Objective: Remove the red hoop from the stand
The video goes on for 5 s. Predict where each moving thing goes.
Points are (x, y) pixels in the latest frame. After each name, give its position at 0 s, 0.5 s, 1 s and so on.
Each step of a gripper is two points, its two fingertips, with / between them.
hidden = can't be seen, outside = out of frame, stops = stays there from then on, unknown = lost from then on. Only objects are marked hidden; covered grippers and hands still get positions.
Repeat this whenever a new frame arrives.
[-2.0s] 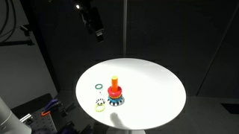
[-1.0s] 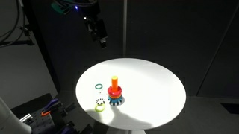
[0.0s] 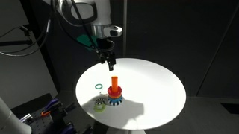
gripper: (111, 70)/(103, 64) (112, 75)/(105, 68) (112, 77)/(104, 70) (111, 85)/(104, 77) (113, 89)/(106, 81) (112, 91)/(105, 83) (113, 92)/(106, 85) (114, 94)/(107, 87) (115, 95)/(108, 88) stops

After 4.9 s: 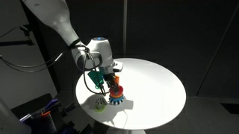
gripper: (116, 94)/(110, 87) (116, 94)/(110, 87) (117, 93)/(111, 86) (116, 89)/(114, 87) (114, 89)/(114, 89) (116, 93)/(112, 88) (117, 94)/(110, 86) (116, 94)/(110, 86) (117, 94)/(111, 86) stops

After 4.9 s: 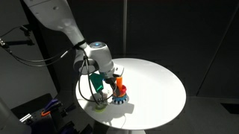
red hoop: (119, 89) (121, 89) (121, 86) (120, 80) (118, 69) (114, 75) (111, 82) (108, 88) (108, 91) (108, 94) (108, 96)
gripper: (118, 95)/(112, 87) (119, 94)/(113, 86) (119, 92)/(114, 84) (118, 85)/(112, 78) (115, 75)/(109, 68) (109, 74)/(103, 67) (106, 82)/(99, 76) (107, 92)/(100, 86) (109, 97)/(101, 90) stops

